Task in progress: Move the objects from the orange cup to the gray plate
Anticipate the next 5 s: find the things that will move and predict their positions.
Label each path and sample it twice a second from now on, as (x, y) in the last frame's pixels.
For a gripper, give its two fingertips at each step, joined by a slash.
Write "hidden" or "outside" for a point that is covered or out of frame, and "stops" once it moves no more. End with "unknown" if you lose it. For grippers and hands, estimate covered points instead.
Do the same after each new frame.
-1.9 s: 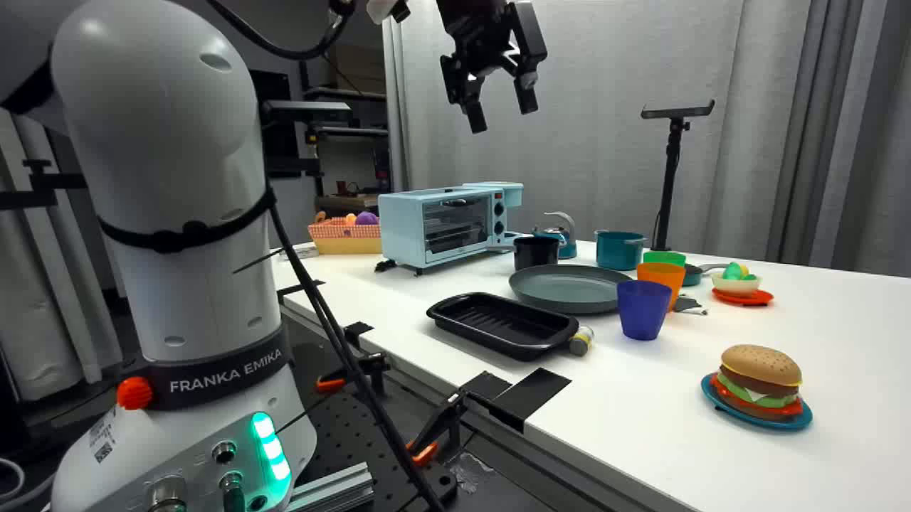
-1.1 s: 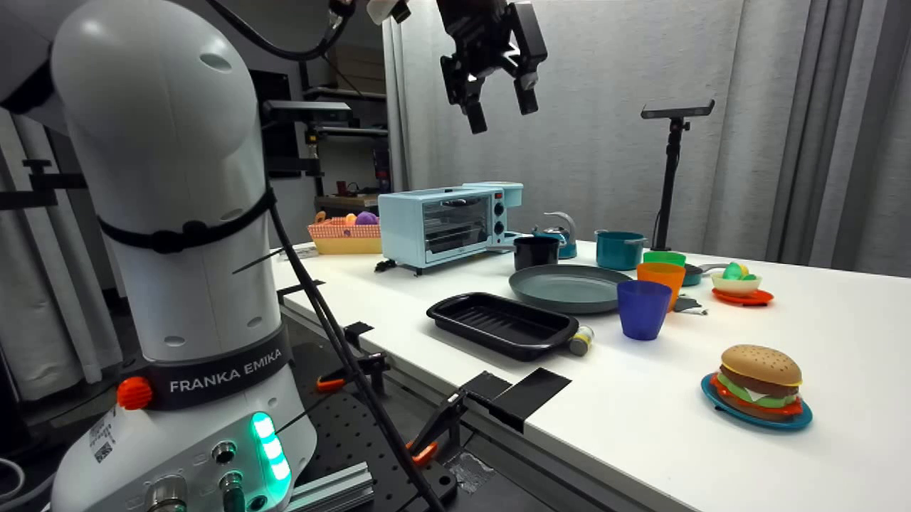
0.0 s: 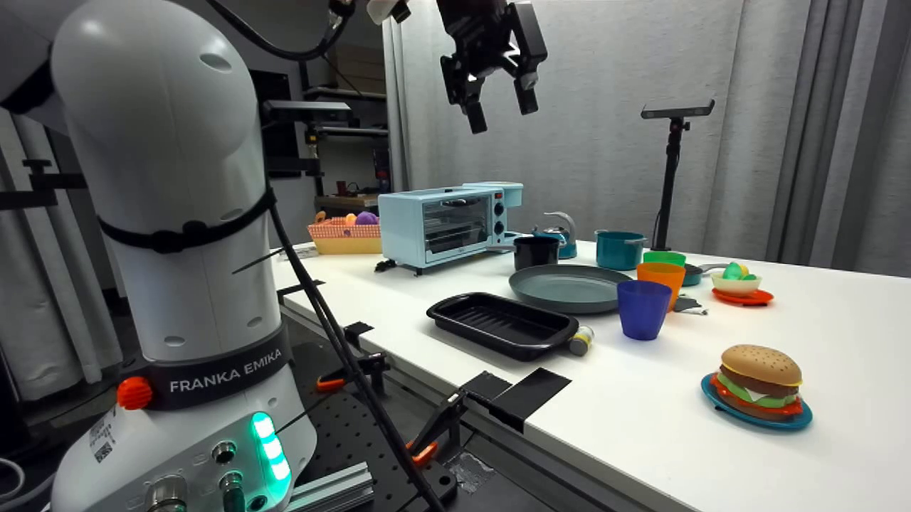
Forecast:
gripper: (528, 112)/(482, 131) (528, 112)/(482, 131) (525, 117)/(479, 135) (505, 146)/(469, 157) (497, 170)/(465, 177) (497, 169)/(466, 176) (500, 183)/(471, 190) (584, 209)/(552, 214) (648, 231)/(612, 231) (676, 249)/(642, 247) (689, 258)/(655, 255)

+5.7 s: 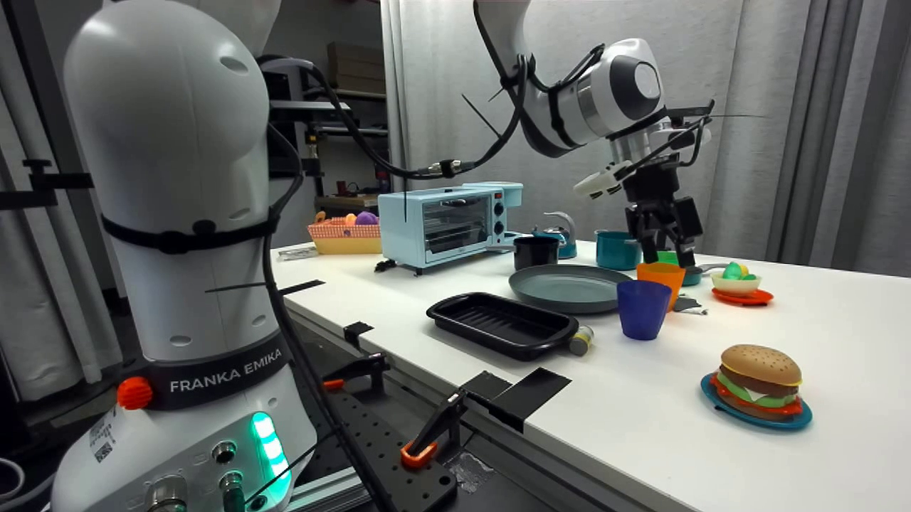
orange cup: (660, 287) (660, 287) (659, 287) (660, 287) (664, 285) (669, 280) (678, 249) (653, 227) (618, 215) (600, 220) (602, 216)
gripper: (686, 265)/(653, 262) (699, 265)/(667, 260) (691, 282)/(661, 274) (680, 292)/(663, 286) (677, 285)/(675, 284) (683, 278)/(681, 278) (696, 242)/(693, 242) (671, 216)/(668, 217) (629, 199)/(626, 200) (612, 205)/(610, 207) (609, 199)/(607, 202)

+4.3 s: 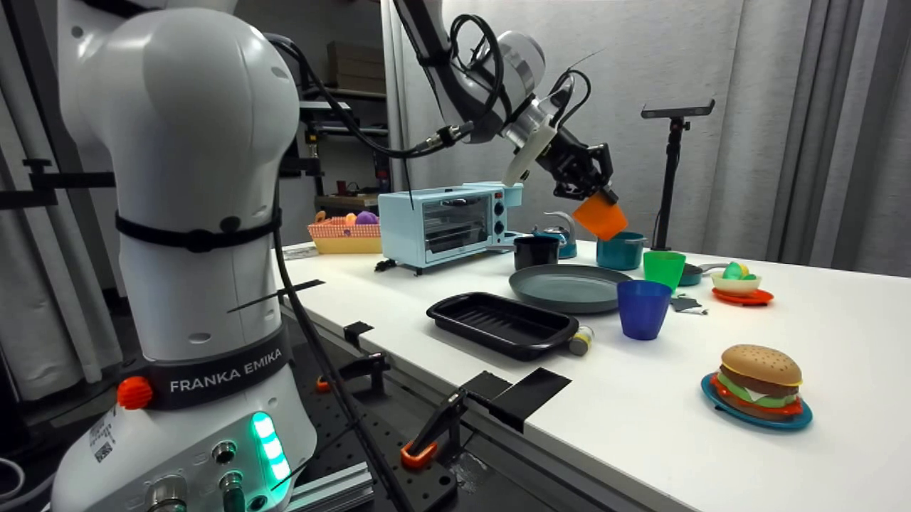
orange cup: (601, 216) (601, 220) (606, 205) (614, 190) (617, 185) (620, 181) (624, 177) (627, 169) (630, 162) stops
yellow toy fry: hidden hidden hidden (593, 203) (597, 200) (600, 196) (604, 192) (603, 240) (601, 289) stops
yellow toy fry: hidden hidden hidden hidden hidden hidden hidden hidden (559, 282) (545, 283) (537, 283)
yellow toy fry: hidden hidden hidden hidden hidden hidden hidden hidden (588, 209) (569, 256) (557, 284)
gripper: (615, 201)/(612, 203) (610, 204)/(608, 207) (612, 184)/(611, 187) (616, 167)/(614, 170) (616, 166)/(615, 170) (618, 168)/(617, 171) (622, 158)/(621, 162) (623, 145)/(622, 149) (624, 140)/(624, 144) stops

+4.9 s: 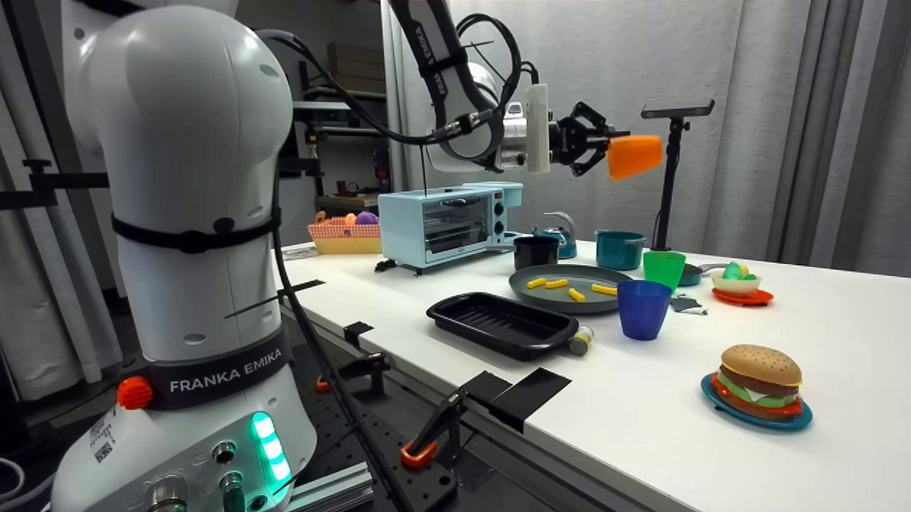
orange cup: (635, 156) (635, 164) (618, 195) (604, 214) (590, 225) (609, 208) (681, 147) (666, 191) (662, 233) (663, 268) (665, 286)
gripper: (626, 134)/(626, 138) (629, 139)/(628, 143) (619, 171)/(618, 175) (605, 193)/(604, 196) (592, 206)/(592, 209) (613, 195)/(612, 197) (693, 124)/(692, 126) (664, 179)/(662, 180) (671, 223)/(670, 224) (671, 262)/(670, 262) (671, 288)/(670, 288)

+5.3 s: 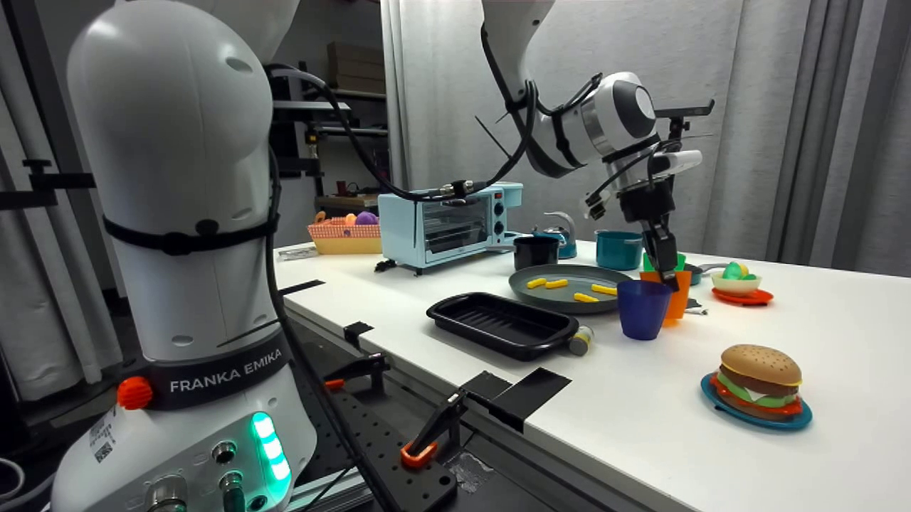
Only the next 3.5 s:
gripper: (672, 291)/(671, 290) (671, 295)/(669, 294) (673, 298)/(663, 293) (684, 281)/(669, 277) (685, 253)/(669, 250) (674, 219)/(653, 221) (646, 196)/(618, 201) (619, 187)/(587, 193)

